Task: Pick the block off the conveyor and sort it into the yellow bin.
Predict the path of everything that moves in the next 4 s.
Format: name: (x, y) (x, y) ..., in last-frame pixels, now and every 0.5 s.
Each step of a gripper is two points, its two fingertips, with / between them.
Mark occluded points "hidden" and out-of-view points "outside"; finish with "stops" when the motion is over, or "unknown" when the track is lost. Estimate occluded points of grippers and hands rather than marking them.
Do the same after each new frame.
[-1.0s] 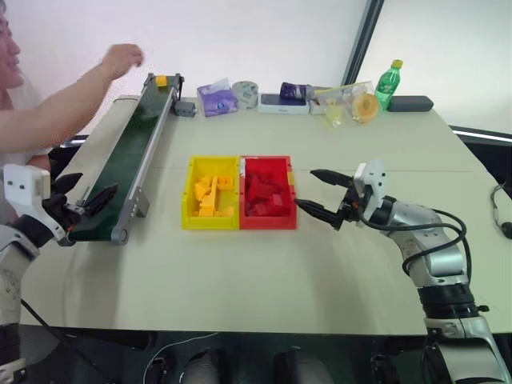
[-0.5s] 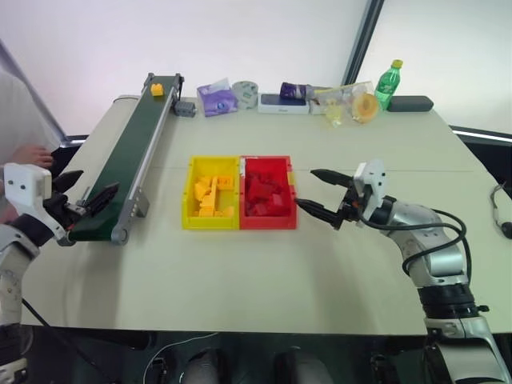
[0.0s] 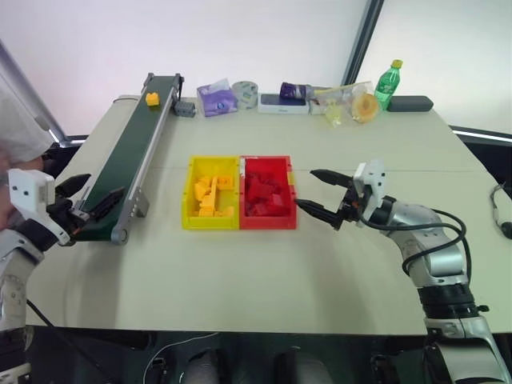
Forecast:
yellow block: (152, 99) (147, 111) (141, 123) (136, 135) (126, 151) (118, 166) (108, 174) (155, 165) (206, 173)
left gripper: (90, 174)/(124, 188) (84, 175)/(118, 185) (75, 175)/(111, 181) (66, 175)/(104, 178) (80, 169)/(115, 167) (94, 169)/(124, 169) (102, 172)/(119, 173) (153, 161)/(168, 166) (203, 167)/(218, 174)

